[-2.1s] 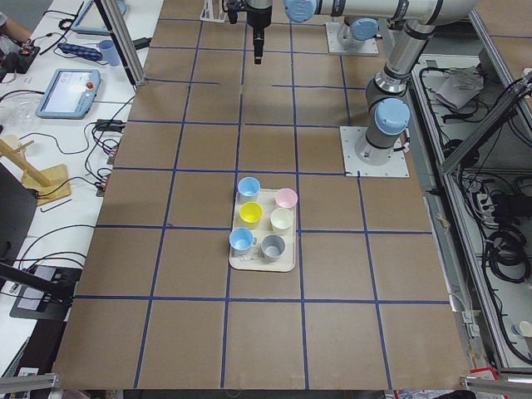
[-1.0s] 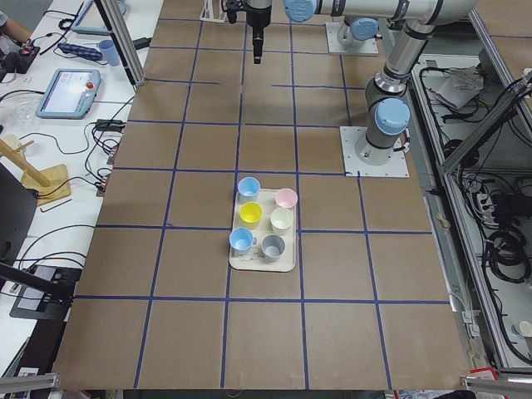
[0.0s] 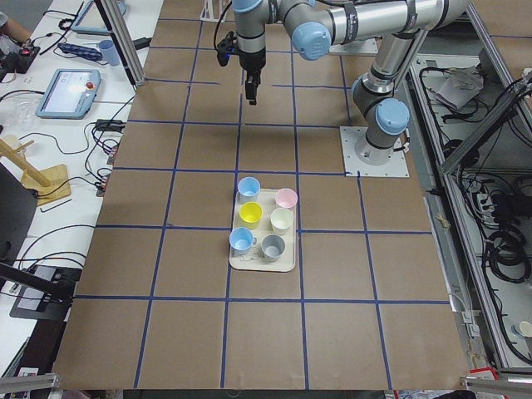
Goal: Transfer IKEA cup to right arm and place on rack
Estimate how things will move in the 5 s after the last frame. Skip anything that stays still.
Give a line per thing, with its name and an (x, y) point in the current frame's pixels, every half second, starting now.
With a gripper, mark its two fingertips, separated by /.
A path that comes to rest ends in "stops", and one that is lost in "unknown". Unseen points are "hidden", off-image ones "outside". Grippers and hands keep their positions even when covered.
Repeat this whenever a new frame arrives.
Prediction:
yellow cup: (250, 215) (250, 215) (250, 215) (250, 215) (250, 215) (250, 216) (250, 216) (249, 217) (249, 198) (249, 160) (249, 122)
black robot gripper: (253, 105)/(250, 100) (252, 138)/(248, 133) (252, 171)/(245, 166) (251, 200)/(244, 195) (253, 214)/(244, 211) (252, 218)/(244, 215) (250, 219)/(244, 217) (249, 220)/(244, 218) (247, 202)/(245, 200) (245, 165)/(243, 163) (244, 129)/(242, 126)

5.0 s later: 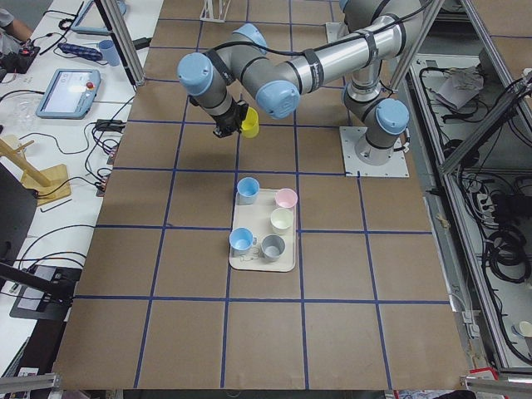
yellow cup: (249, 122) (252, 60) (247, 37) (242, 19) (238, 3) hidden hidden hidden hidden hidden hidden
black robot gripper: (244, 129)/(242, 126) (246, 67)/(245, 64) (243, 42)/(243, 40) (240, 23)/(240, 21) (238, 5)/(237, 3) (240, 3)/(239, 1) outside outside outside outside outside

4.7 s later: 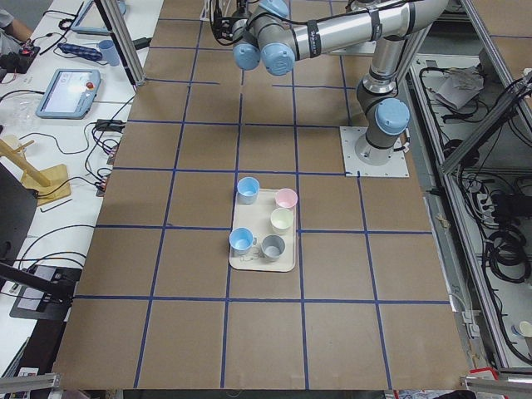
black robot gripper: outside outside (251, 36)/(248, 34) (247, 44)/(246, 41) (244, 52)/(243, 48) (241, 59)/(241, 54) (241, 62)/(241, 58) stops

